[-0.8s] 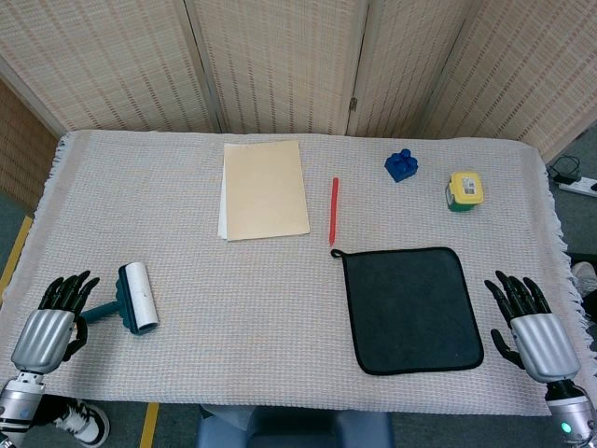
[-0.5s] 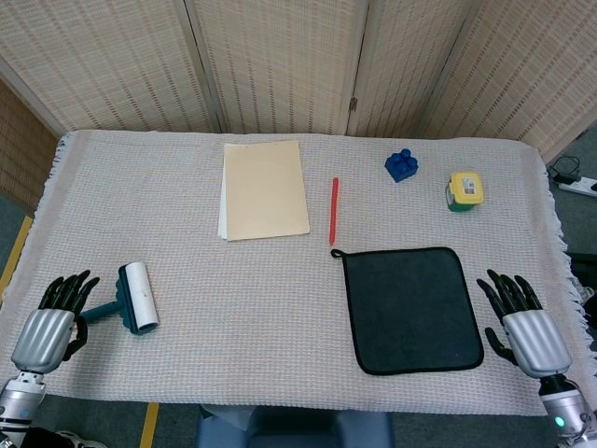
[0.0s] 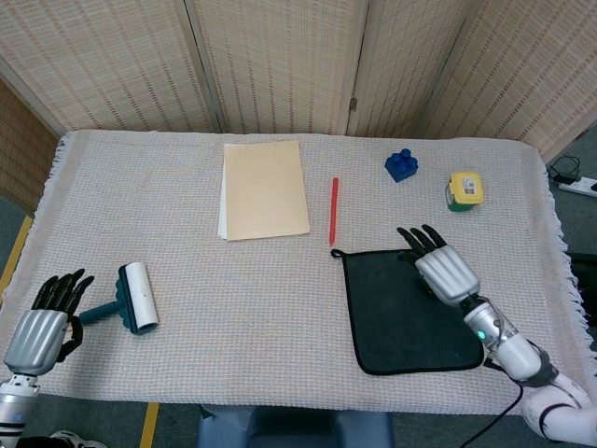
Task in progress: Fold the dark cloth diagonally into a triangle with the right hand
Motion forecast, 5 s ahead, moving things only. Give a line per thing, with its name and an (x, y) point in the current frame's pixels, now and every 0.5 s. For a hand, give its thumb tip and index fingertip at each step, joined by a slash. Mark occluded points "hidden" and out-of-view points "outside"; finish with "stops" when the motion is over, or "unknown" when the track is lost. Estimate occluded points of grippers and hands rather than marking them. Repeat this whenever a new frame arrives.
dark cloth with yellow underside: (410, 311) (410, 311) (410, 311) (410, 311) (411, 312) (419, 321) (427, 327) (433, 329) stops
right robot hand: (400, 257)/(398, 229) (349, 241)/(342, 219) (336, 245)/(329, 224) (337, 245)/(331, 226) (342, 247)/(337, 229) (397, 291)/(390, 269) (441, 325)/(433, 301) (461, 340)/(452, 317) (465, 343)/(457, 320) (472, 346)/(464, 320) (475, 346)/(467, 318)

